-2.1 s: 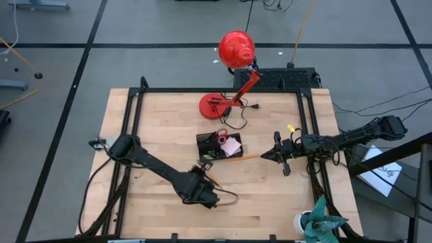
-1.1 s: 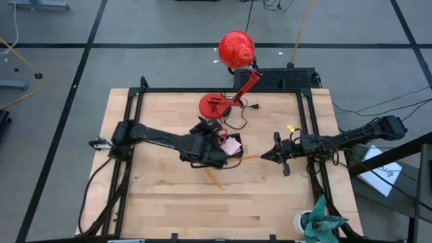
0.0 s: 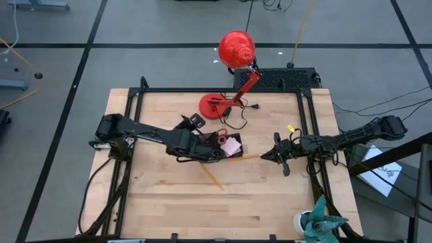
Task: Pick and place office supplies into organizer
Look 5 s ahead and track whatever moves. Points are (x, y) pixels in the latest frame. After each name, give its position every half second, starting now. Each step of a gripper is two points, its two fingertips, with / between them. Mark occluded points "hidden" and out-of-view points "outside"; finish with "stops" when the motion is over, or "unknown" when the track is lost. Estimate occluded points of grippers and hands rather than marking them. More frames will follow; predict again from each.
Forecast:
black pen: (184, 118) (186, 115) (192, 122) (191, 124) (194, 127) (199, 131) stops
robot's left gripper: (186, 118)/(186, 118) (187, 113)/(187, 113) (193, 120)/(193, 120) (193, 123)/(193, 123) (194, 125)/(194, 125) (201, 125)/(194, 124) (210, 124)/(202, 125) (220, 169)/(219, 179) (219, 190)/(218, 196) (220, 188)/(220, 192) (220, 183)/(220, 187)

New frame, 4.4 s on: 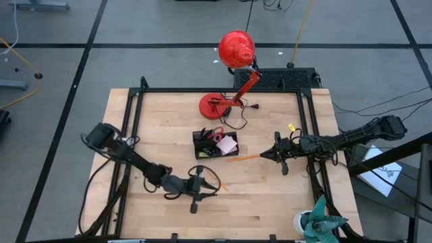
robot's left gripper: (219, 190)/(218, 194) (220, 183)/(220, 187) (220, 185)/(219, 189) (206, 179)/(205, 184) (194, 161)/(194, 166) (191, 165)/(191, 170) (173, 158)/(173, 163) stops
robot's right gripper: (260, 155)/(260, 155) (260, 155)/(260, 155) (261, 159)/(261, 159) (258, 165)/(257, 165) (230, 179)/(230, 178) (207, 183)/(209, 176) (205, 172)/(208, 166) (206, 171)/(210, 167) (207, 175)/(211, 170) (208, 177)/(212, 171) (212, 176)/(215, 171)

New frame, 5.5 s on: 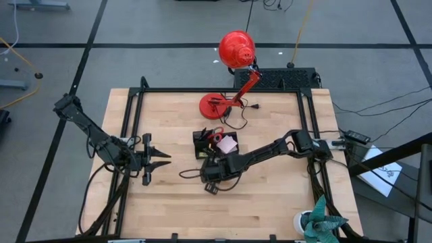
orange pencil: hidden (222, 188) (221, 188) (219, 188) (220, 181) (221, 178) stops
robot's right gripper: (215, 175)/(215, 175) (227, 190)/(227, 189) (224, 194)/(226, 191) (218, 188)/(220, 183) (209, 177)/(210, 172) (210, 172)/(212, 167) (208, 176)/(210, 169) (212, 177)/(214, 170) (221, 179)/(223, 172) (221, 178)/(223, 172) (222, 176)/(225, 169)

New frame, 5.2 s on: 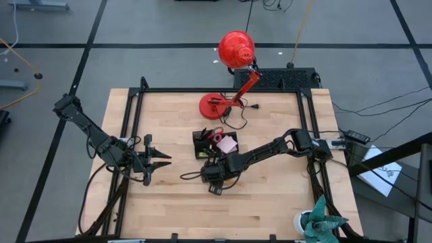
robot's right gripper: (222, 174)/(224, 167) (221, 174)/(222, 170) (220, 174)/(220, 174) (212, 173)/(212, 173) (209, 172)/(209, 172) (210, 175)/(211, 172) (209, 180)/(209, 179) (214, 172)/(215, 166) (210, 172)/(212, 164) (212, 176)/(214, 168) (219, 177)/(221, 172)

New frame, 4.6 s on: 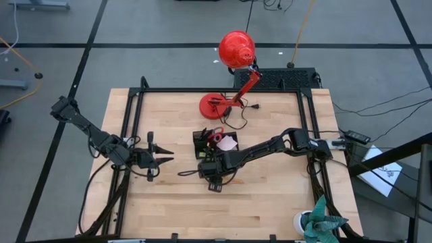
robot's right gripper: (213, 176)/(215, 168) (220, 178)/(221, 174) (222, 182)/(223, 177) (223, 181)/(224, 176) (223, 178)/(225, 172) (223, 180)/(225, 175) (224, 182)/(224, 176) (223, 181)/(223, 176) (224, 182)/(224, 177) (223, 180)/(223, 178) (221, 179)/(221, 178)

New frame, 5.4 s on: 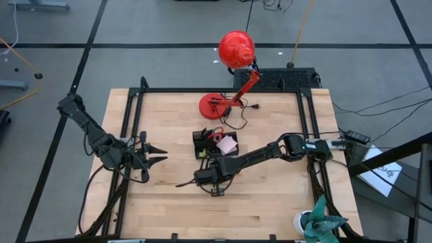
orange pencil: hidden hidden hidden hidden (192, 136) (200, 135) (204, 134) (200, 132) stops
robot's right gripper: (214, 177)/(214, 176) (213, 177)/(213, 176) (210, 175)/(210, 174) (195, 167)/(195, 166) (185, 140)/(186, 139) (206, 125)/(206, 124) (203, 126)/(204, 125) (200, 125)/(200, 125) stops

